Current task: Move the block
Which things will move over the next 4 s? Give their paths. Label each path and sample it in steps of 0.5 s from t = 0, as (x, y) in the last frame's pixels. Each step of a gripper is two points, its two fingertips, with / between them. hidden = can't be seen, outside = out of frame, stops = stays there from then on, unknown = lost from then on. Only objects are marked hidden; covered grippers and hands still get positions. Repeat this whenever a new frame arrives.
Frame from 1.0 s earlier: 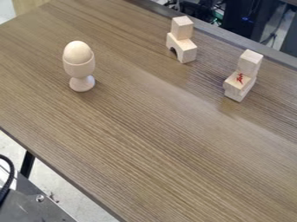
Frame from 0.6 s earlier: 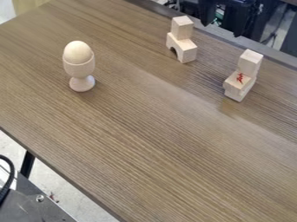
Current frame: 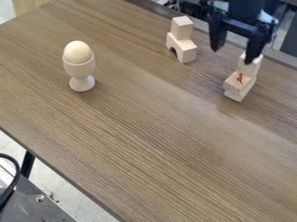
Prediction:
wooden block with red mark: (237, 83) (237, 83) (237, 83) (238, 83) (239, 84) (241, 85) stops
black robot gripper: (215, 51)/(247, 64) (215, 70)/(247, 85) (215, 78)/(245, 94) (217, 86)/(246, 102) (220, 92)/(248, 107) (224, 92)/(254, 105) (225, 92)/(256, 104) stops

